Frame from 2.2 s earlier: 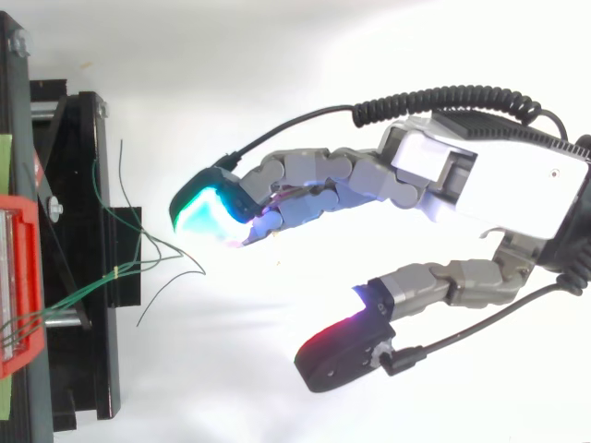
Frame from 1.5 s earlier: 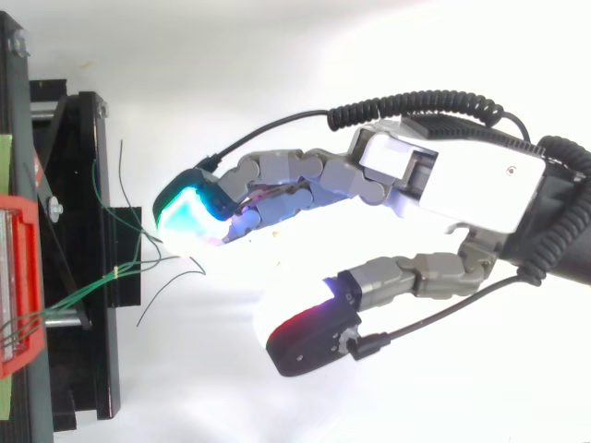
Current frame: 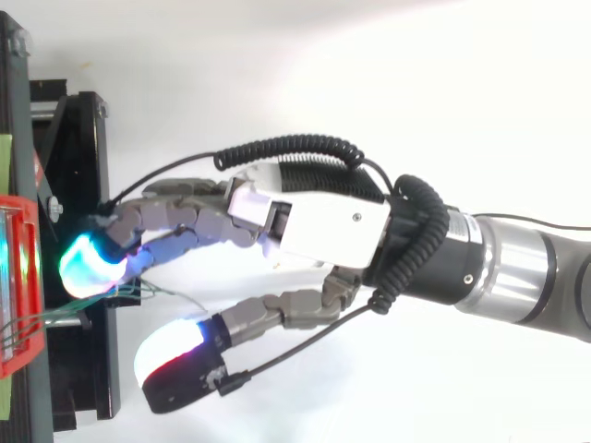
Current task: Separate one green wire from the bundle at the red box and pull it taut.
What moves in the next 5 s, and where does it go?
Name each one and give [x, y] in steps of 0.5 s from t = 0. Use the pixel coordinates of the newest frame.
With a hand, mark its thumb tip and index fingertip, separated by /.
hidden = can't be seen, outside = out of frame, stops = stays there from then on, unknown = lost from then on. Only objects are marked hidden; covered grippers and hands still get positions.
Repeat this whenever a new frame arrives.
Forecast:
green wire bundle: [103, 293] [107, 307] [114, 309] [115, 313] [120, 314] [125, 315] [115, 313] [116, 314] [120, 317] [119, 307] [116, 296]
robot hand: [140, 378]/[74, 290] [129, 409]/[74, 327] [112, 417]/[65, 342] [108, 416]/[72, 349] [116, 412]/[86, 358] [123, 409]/[101, 366] [127, 392]/[96, 344] [128, 389]/[96, 348] [128, 391]/[98, 360] [140, 378]/[111, 345] [149, 355]/[119, 322]

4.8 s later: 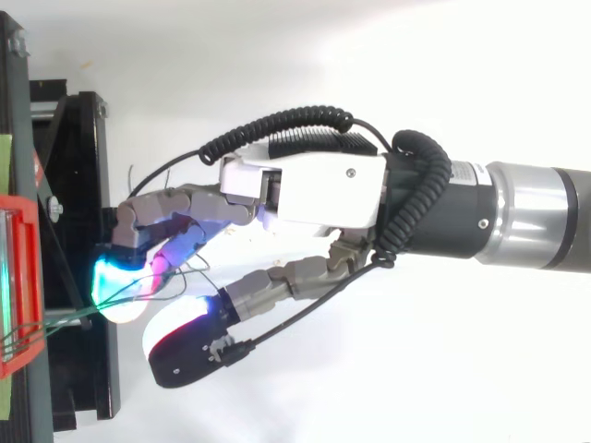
green wire bundle: [116, 295] [116, 297] [128, 292] [139, 286] [146, 278] [148, 277] [146, 283] [140, 288] [145, 300] [158, 315] [160, 322]
robot hand: [149, 353]/[120, 319] [150, 358]/[118, 325] [151, 342]/[131, 324] [153, 326]/[144, 324] [154, 316]/[150, 315] [159, 311]/[150, 305] [162, 314]/[148, 298] [140, 309]/[137, 302] [146, 332]/[148, 315] [154, 349]/[151, 328] [147, 359]/[144, 340]

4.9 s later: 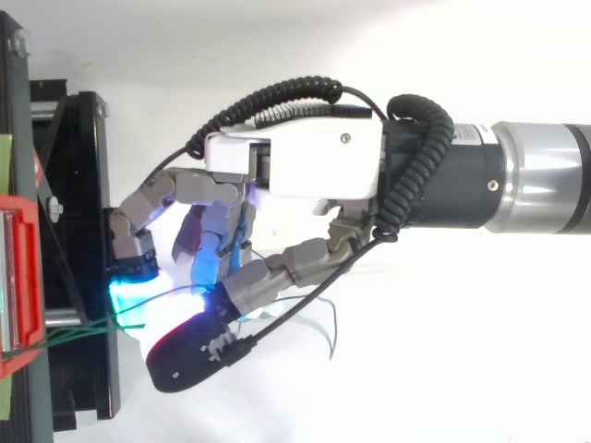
green wire bundle: [161, 319] [155, 332] [150, 345] [152, 351] [155, 356] [161, 368] [165, 374] [166, 371] [170, 368] [177, 367] [177, 360]
robot hand: [146, 354]/[144, 336] [153, 377]/[146, 357] [170, 412]/[151, 372] [171, 418]/[161, 377] [172, 425]/[170, 383] [162, 426]/[182, 396] [178, 435]/[186, 399] [178, 435]/[188, 399] [197, 436]/[198, 400] [231, 439]/[214, 402] [204, 413]/[210, 386]

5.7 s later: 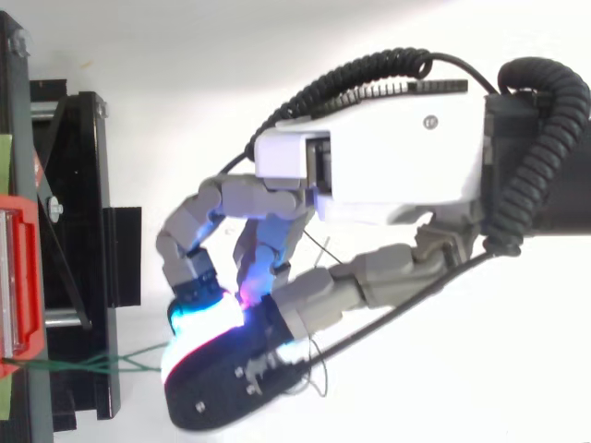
green wire bundle: [177, 349] [175, 323] [175, 319] [178, 327] [178, 327] [175, 323] [176, 326] [177, 338] [174, 346] [188, 339] [201, 328]
robot hand: [167, 377]/[205, 364] [163, 326]/[196, 332] [161, 325]/[192, 332] [168, 341]/[199, 346] [162, 340]/[192, 348] [150, 332]/[179, 344] [136, 327]/[165, 345] [138, 332]/[165, 355] [163, 348]/[181, 368] [187, 362]/[202, 367] [211, 355]/[225, 354]

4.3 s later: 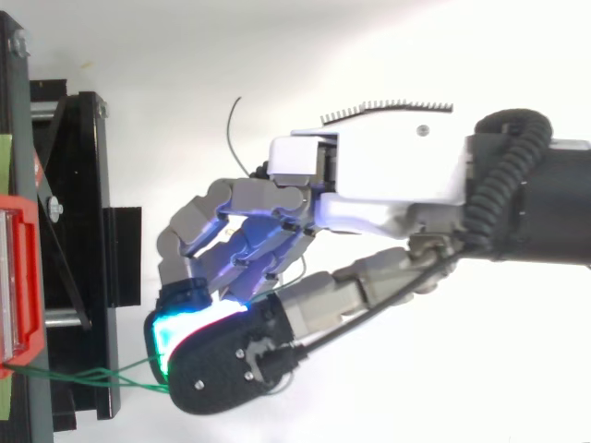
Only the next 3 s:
green wire bundle: [175, 351] [201, 327] [200, 328] stops
robot hand: [171, 365]/[185, 378] [206, 357]/[221, 355] [219, 352]/[229, 352] [222, 357]/[231, 355] stops

